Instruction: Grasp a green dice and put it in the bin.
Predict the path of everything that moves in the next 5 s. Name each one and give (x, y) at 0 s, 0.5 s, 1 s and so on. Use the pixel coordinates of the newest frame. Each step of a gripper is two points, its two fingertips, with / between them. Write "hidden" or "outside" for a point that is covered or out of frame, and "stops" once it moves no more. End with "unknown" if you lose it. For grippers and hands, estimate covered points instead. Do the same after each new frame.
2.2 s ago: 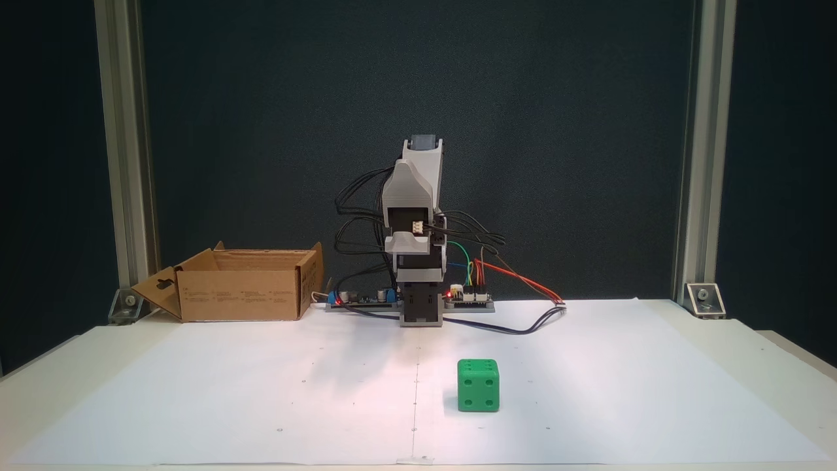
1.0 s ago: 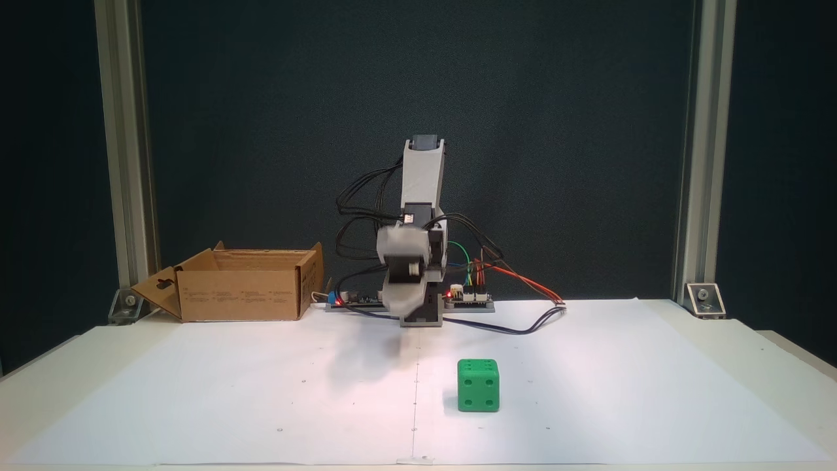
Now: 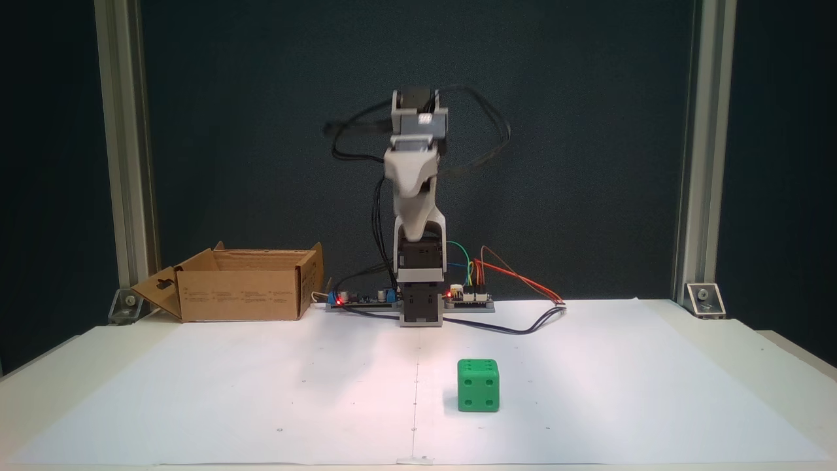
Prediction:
gripper: (415, 140)/(417, 191) (477, 151)/(476, 196) (519, 204)/(509, 241) (520, 222)/(510, 256) (520, 253)/(512, 279) (520, 318)/(510, 327) (513, 331)/(508, 335) (515, 346)/(510, 346) (515, 388)/(509, 379) (509, 410)/(505, 397) (508, 426)/(504, 412)

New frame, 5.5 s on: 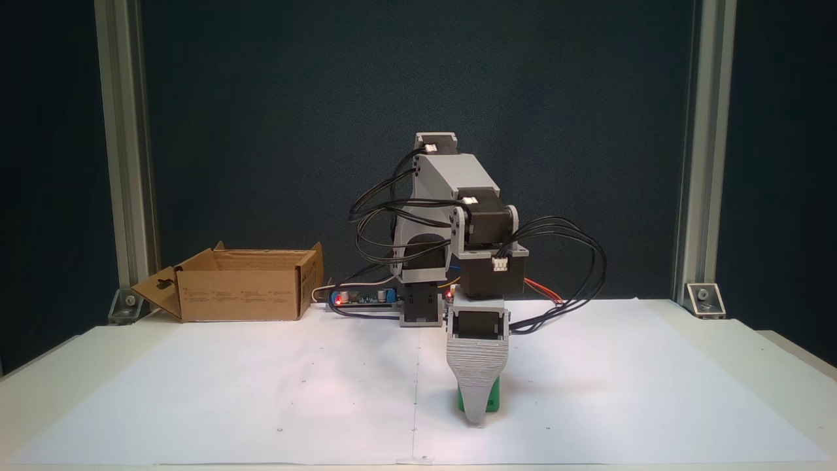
green dice: (479, 386) (470, 376) (416, 329) (331, 258) (265, 208) (268, 233) (260, 242) hidden hidden hidden hidden
gripper: (510, 445)/(505, 429) (508, 446)/(506, 437) (486, 276)/(487, 286) (303, 195)/(321, 213) (199, 173)/(216, 189) (218, 225)/(235, 234) (204, 225)/(227, 236) (166, 167)/(198, 196) (254, 125)/(281, 177) (397, 81)/(402, 145) (405, 60)/(408, 123)

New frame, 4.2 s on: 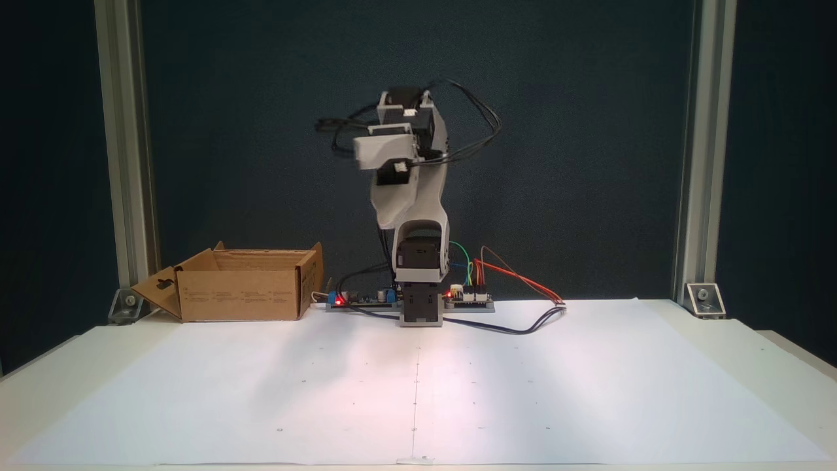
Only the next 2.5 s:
gripper: (361, 105)/(372, 165) (398, 51)/(403, 118) (419, 84)/(423, 145) (420, 138)/(422, 191) (424, 125)/(422, 167) (425, 124)/(422, 166)

